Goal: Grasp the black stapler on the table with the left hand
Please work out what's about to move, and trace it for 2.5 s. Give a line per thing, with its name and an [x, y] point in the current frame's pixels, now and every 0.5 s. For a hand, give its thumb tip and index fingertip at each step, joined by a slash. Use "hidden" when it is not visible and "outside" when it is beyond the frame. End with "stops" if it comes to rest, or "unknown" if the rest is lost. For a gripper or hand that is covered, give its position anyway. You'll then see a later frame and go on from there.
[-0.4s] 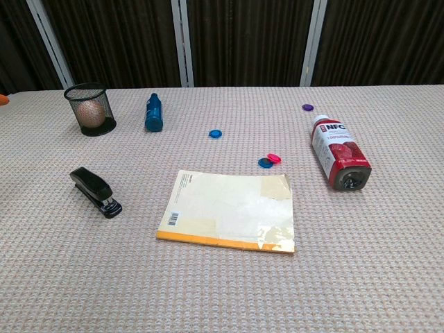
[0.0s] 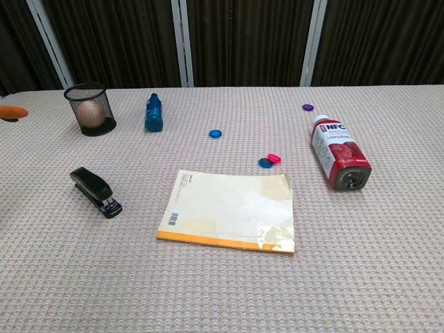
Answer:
black stapler: [96, 192] [96, 192] [96, 192] [110, 174] [166, 167] [232, 189]
left hand: [0, 173]/[28, 112] [44, 189]/[82, 131] [85, 194]/[114, 162] [110, 182]/[123, 153] [168, 176]/[178, 146] [231, 197]/[245, 167]

